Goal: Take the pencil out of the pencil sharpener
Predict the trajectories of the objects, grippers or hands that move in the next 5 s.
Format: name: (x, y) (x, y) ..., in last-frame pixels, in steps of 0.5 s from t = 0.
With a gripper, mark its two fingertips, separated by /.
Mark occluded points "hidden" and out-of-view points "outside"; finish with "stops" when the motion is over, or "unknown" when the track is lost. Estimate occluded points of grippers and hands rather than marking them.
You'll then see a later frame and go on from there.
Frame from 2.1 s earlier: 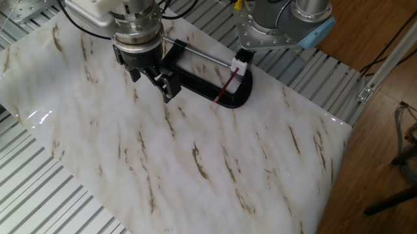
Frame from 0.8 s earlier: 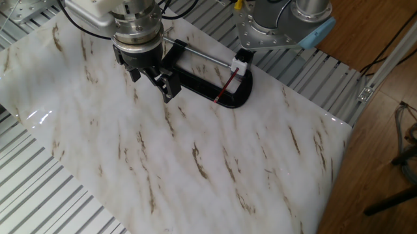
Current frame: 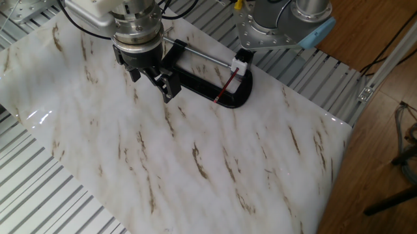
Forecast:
gripper: (168, 97)/(139, 79) (168, 97)/(139, 79) (154, 95)/(154, 94) (155, 98)/(155, 98) (158, 99)/(158, 99) (168, 99)/(167, 99) (176, 97)/(175, 97) (175, 95)/(175, 95) (183, 91)/(183, 91) (207, 87)/(204, 85) (219, 87)/(211, 83)

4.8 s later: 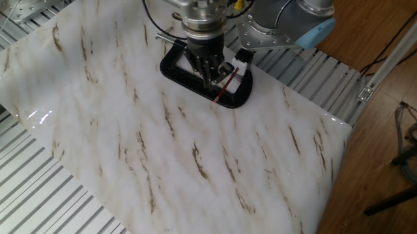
gripper: (215, 88)/(208, 85) (221, 84)/(213, 80) (227, 81)/(216, 77) (227, 79)/(218, 75) (230, 76)/(221, 72) (232, 81)/(223, 77) (232, 85)/(223, 81) (230, 87)/(222, 83) (230, 88)/(221, 85) (229, 90)/(223, 87) (228, 91)/(224, 89)

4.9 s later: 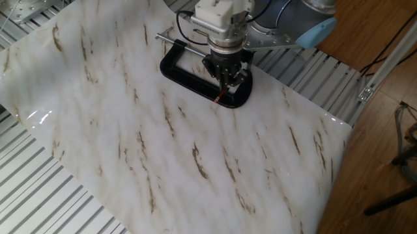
red pencil: (227, 85) (224, 87) (222, 89) (220, 90) (216, 97) (208, 99) (209, 93) (208, 91) (201, 100) (193, 112) (194, 113)
gripper: (229, 91)/(224, 88) (224, 91)/(223, 90) (223, 92)/(222, 92) (218, 96)/(217, 96) (214, 104)/(214, 104) (206, 105)/(206, 105) (207, 92)/(207, 92) (208, 93)/(208, 93) (198, 109)/(197, 109) (191, 117)/(190, 117) (191, 118)/(190, 118)

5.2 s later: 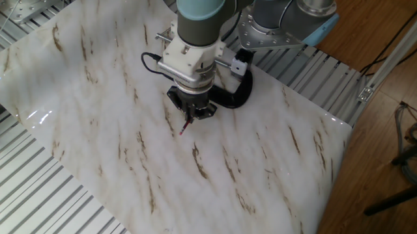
red pencil: (194, 114) (194, 114) (200, 104) (206, 95) (211, 94) (212, 95) (200, 112) (188, 130) (177, 132) (168, 133) (156, 134)
gripper: (191, 119)/(191, 119) (190, 123)/(190, 123) (197, 105)/(196, 104) (203, 99)/(203, 99) (210, 97)/(210, 97) (210, 99)/(209, 99) (187, 116)/(187, 116) (182, 138)/(182, 138) (179, 143)/(179, 143) (161, 141)/(161, 141) (143, 141)/(143, 141)

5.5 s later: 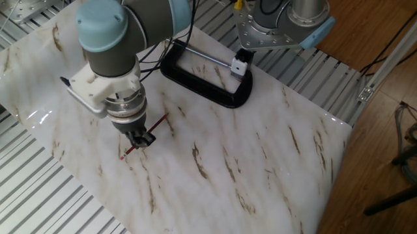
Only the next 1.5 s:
gripper: (141, 148)/(135, 143) (142, 148)/(133, 142) (139, 143)/(133, 140) (131, 136)/(127, 133)

